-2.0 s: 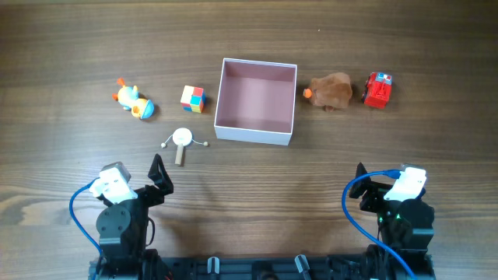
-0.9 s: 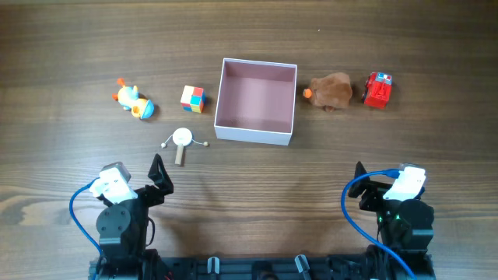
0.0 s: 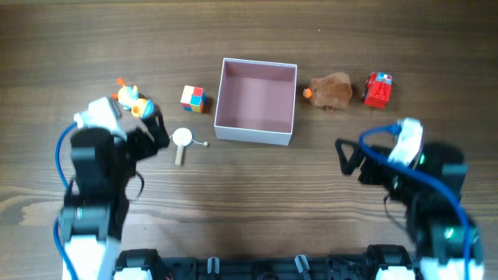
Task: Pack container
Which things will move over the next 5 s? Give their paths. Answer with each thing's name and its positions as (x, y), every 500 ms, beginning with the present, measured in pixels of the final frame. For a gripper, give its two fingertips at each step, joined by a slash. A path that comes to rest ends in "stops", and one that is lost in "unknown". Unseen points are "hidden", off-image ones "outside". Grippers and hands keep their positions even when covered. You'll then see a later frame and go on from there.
brown plush animal: (329, 91) (329, 91) (329, 91) (331, 92) (315, 81) (285, 75) (251, 91) (246, 93) (243, 66) (247, 75) (244, 89)
robot's left gripper: (121, 126)/(158, 112) (133, 112)/(167, 97) stops
robot's right gripper: (339, 140)/(371, 145) (335, 65)/(375, 65) (314, 86)/(350, 84) (325, 91)/(336, 93) (335, 79)/(346, 81) (259, 76)/(270, 79) (243, 90)/(252, 91) (234, 93)/(252, 92) (231, 70)/(259, 64) (236, 85)/(262, 81) (228, 90)/(262, 85)

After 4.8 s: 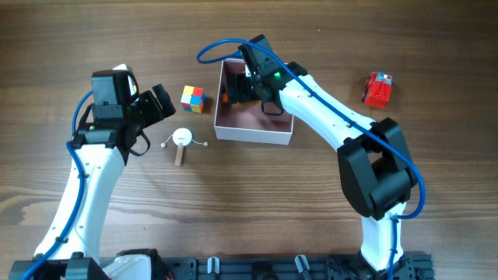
white box with pink interior: (256, 101) (256, 101) (256, 101) (256, 101) (256, 101) (256, 101) (256, 101) (258, 101) (259, 101) (261, 102) (266, 105)
red toy truck: (377, 89) (377, 89) (377, 90) (377, 90) (377, 91) (339, 84) (283, 75) (281, 93) stops
robot's right gripper: (229, 90)/(261, 85) (237, 70)/(275, 62) (383, 63)/(424, 70) (369, 88)/(394, 97) (371, 94)/(385, 99) (324, 71)/(342, 73) (266, 91)/(282, 93) (269, 92)/(291, 95) (286, 91)/(288, 91) (291, 118)/(291, 118) (300, 118)/(300, 118)

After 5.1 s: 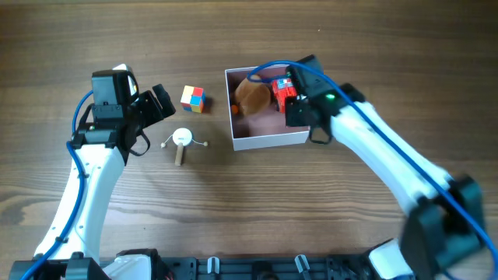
robot's left gripper: (133, 112)/(167, 97) (151, 123)/(182, 108) (156, 88)/(196, 84) (171, 86)/(200, 91) (179, 92)/(209, 98) (185, 100)/(207, 104) (183, 98)/(203, 102) (181, 99)/(197, 101) (243, 98)/(262, 100) (285, 117)/(303, 117) (282, 123)/(300, 123)
robot's right gripper: (299, 107)/(302, 107) (367, 102)/(413, 114) (354, 107)/(396, 121) (350, 110)/(391, 124) (350, 110)/(391, 124) (350, 111)/(391, 125) (350, 113)/(392, 126) (350, 113)/(392, 126) (407, 113)/(440, 143) (426, 119)/(456, 153) (426, 120)/(455, 153)

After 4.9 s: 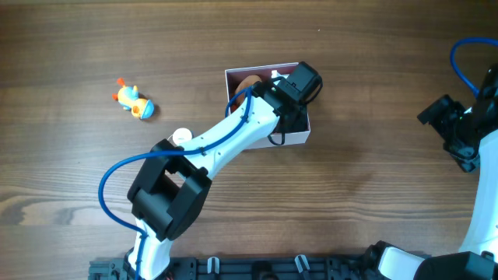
robot's left gripper: (282, 123)/(300, 123) (286, 111)/(304, 111) (287, 119)/(305, 119) (283, 122)/(306, 121) (200, 95)/(235, 91) (114, 98)/(142, 92) (132, 105)/(155, 103) (141, 108)/(160, 108) (149, 110)/(151, 110) (212, 92)/(212, 92) (274, 110)/(274, 110)

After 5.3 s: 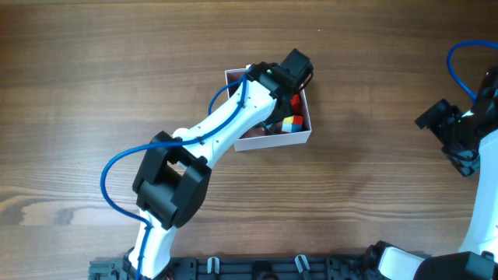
white box with pink interior: (268, 107) (262, 107) (251, 108) stops
red toy truck: (288, 95) (284, 97) (275, 101) stops
multicolored puzzle cube: (293, 124) (285, 126) (271, 131) stops
robot's left gripper: (266, 117)/(269, 116) (247, 134)/(260, 131) (232, 130)/(257, 124) (228, 113)/(262, 110) (157, 117)/(192, 118) (166, 147)/(195, 148) (171, 153)/(194, 155) (174, 150)/(192, 151) (181, 154)/(182, 154) (187, 108)/(188, 108) (264, 116)/(266, 116)

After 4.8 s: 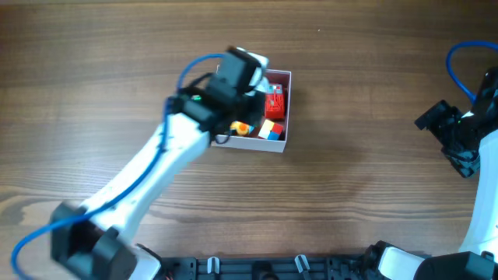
multicolored puzzle cube: (271, 131) (271, 133) (272, 136) (272, 137) (273, 138) (276, 137) stops
robot's left gripper: (254, 101)/(255, 101) (260, 123)/(262, 124) (242, 128)/(262, 133) (189, 96)/(207, 97) (187, 120)/(187, 120) (211, 133)/(211, 133) (122, 127)/(172, 127) (101, 184)/(153, 184) (87, 166)/(142, 164) (103, 153)/(149, 149) (124, 153)/(164, 151)
robot's right gripper: (422, 127)/(452, 160) (422, 127)/(452, 160) (422, 128)/(452, 161) (423, 119)/(452, 152) (412, 112)/(438, 146) (412, 113)/(438, 146) (402, 107)/(432, 134) stops

